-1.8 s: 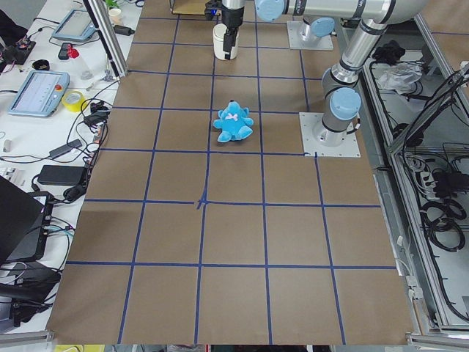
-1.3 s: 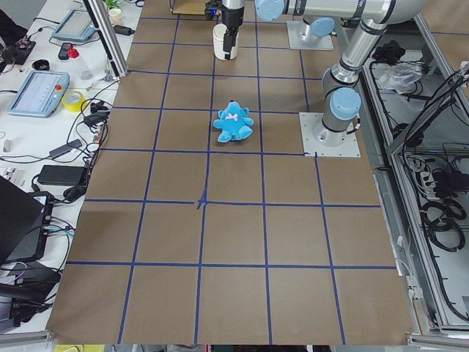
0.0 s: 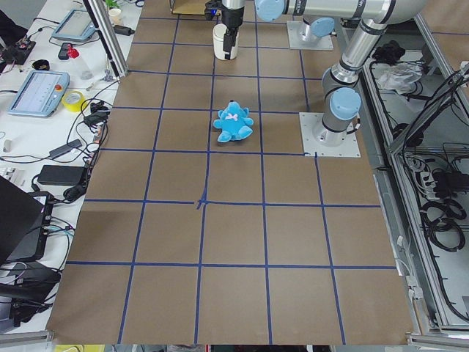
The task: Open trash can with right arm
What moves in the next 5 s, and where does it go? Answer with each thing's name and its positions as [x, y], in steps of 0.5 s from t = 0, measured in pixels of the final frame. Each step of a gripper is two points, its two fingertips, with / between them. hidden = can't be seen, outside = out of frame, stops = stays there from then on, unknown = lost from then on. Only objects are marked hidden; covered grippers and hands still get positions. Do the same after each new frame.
right gripper: [231, 30]/[231, 29] [231, 30]/[231, 30] [231, 31]/[231, 30] [231, 31]/[231, 30] [231, 31]/[231, 30] [231, 30]/[231, 30] [231, 29]/[231, 28] [231, 27]/[231, 26] [231, 24]/[231, 24] [231, 22]/[231, 21] [231, 20]/[231, 19]

